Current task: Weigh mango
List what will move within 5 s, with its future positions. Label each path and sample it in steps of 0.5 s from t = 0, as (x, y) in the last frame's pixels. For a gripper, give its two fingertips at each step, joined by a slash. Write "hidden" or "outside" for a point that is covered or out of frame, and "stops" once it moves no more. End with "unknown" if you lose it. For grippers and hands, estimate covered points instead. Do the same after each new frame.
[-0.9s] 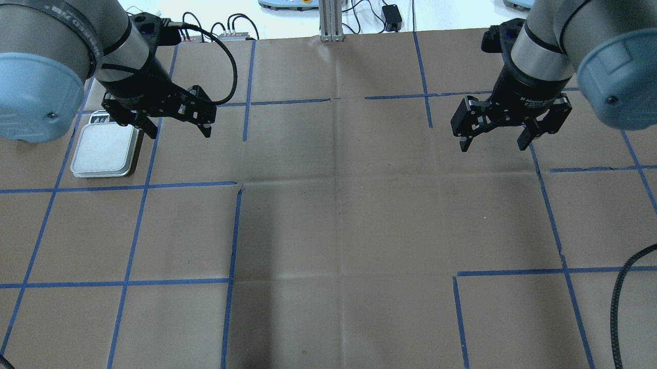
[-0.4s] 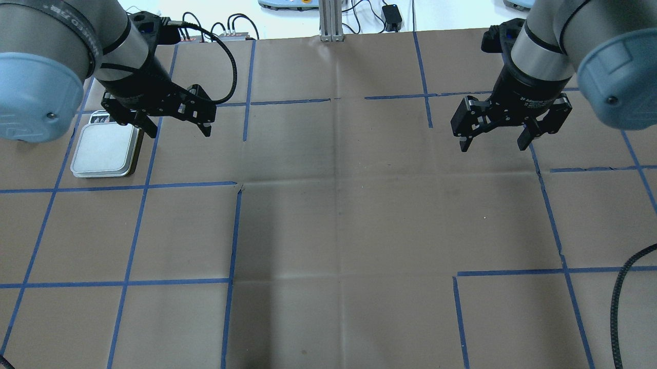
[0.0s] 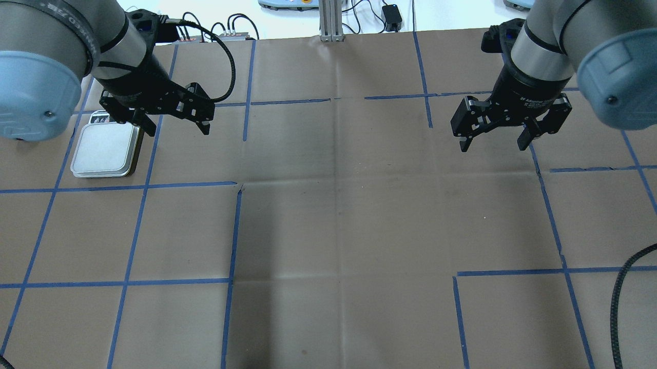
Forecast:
red-yellow mango: hidden (28, 121) (28, 121) (28, 121) (28, 121) (28, 121) (28, 121) (19, 113) (19, 102) (69, 108) (100, 124)
robot's left gripper: (157, 133)/(205, 131) (102, 121)/(150, 117) (11, 113)/(52, 113) outside/(7, 99) outside/(12, 103) (10, 113)/(37, 113) (22, 119)/(48, 119) (21, 114)/(40, 114) (14, 101)/(34, 99) (67, 107)/(88, 102) (101, 126)/(121, 121)

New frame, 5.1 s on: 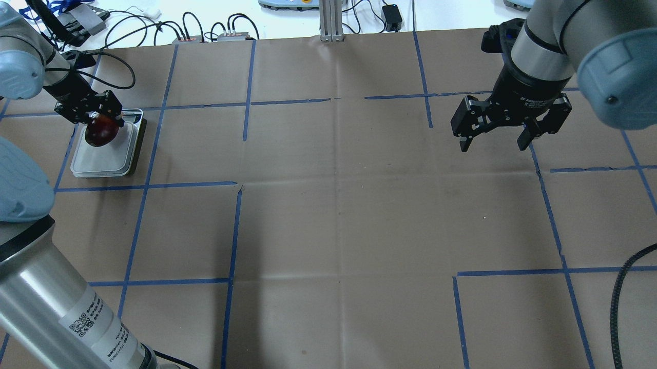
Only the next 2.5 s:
robot's left gripper: (101, 129)/(122, 125) (89, 133)/(116, 128) (56, 110)/(94, 102) (84, 89)/(129, 77) (154, 127)/(201, 116) (164, 140)/(212, 133)

